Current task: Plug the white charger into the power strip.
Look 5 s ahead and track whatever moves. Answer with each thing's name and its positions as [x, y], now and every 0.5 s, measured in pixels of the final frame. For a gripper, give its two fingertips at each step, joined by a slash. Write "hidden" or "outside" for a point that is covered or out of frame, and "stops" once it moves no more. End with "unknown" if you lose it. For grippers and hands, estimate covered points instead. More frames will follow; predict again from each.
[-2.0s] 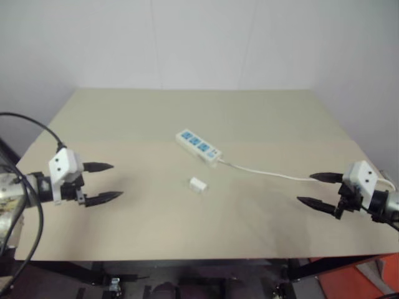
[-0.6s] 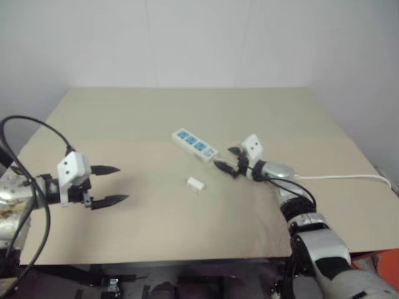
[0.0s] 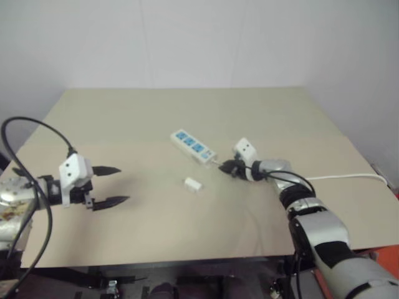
white power strip with blue sockets: [194, 148] [222, 158] [238, 162] [240, 162] [239, 163] [238, 165] [236, 164] stops
left gripper: [122, 171]/[130, 197] [124, 170]/[132, 196] [126, 169]/[133, 195] [129, 168]/[136, 194] [134, 166]/[140, 192] [142, 163]/[146, 190] [173, 168]/[168, 189] [203, 174]/[190, 190] [205, 182]/[190, 198] stops
right gripper: [220, 166]/[218, 168] [252, 178]/[250, 179] [266, 178]/[260, 183] [263, 169]/[249, 179] [261, 168]/[245, 179] [257, 168]/[241, 178] [255, 166]/[239, 178] stops

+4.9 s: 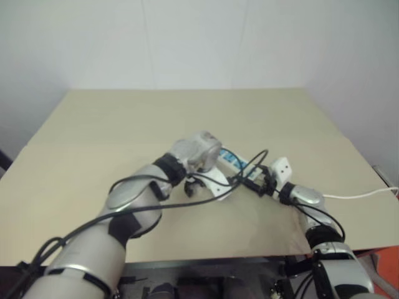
white power strip with blue sockets: [234, 163] [234, 163] [234, 163] [233, 166] [208, 185] [199, 192] stops
white charger: [196, 185] [196, 185] [198, 185] [211, 148] [175, 142] [168, 166] [181, 176] [195, 181] [209, 186] stops
left gripper: [205, 183]/[190, 199] [204, 185]/[194, 198] [206, 185]/[199, 195] [224, 147]/[220, 158] [185, 129]/[185, 138] [177, 151]/[177, 160] [189, 162]/[189, 170] [204, 168]/[203, 176] [219, 174]/[218, 182] stops
right gripper: [254, 164]/[238, 177] [255, 164]/[239, 177] [255, 164]/[239, 178] [253, 166]/[238, 180] [228, 178]/[221, 198] [219, 183]/[215, 204] stops

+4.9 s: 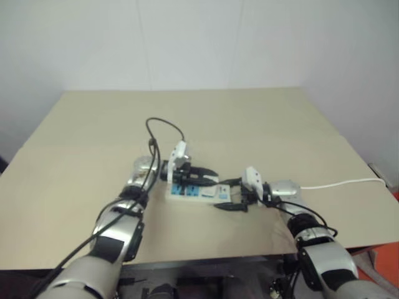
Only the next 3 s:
left gripper: [219, 175]/[218, 183] [215, 179]/[214, 189] [216, 184]/[214, 194] [215, 184]/[214, 194] [209, 186]/[207, 207] [192, 174]/[189, 199] [163, 163]/[165, 188]

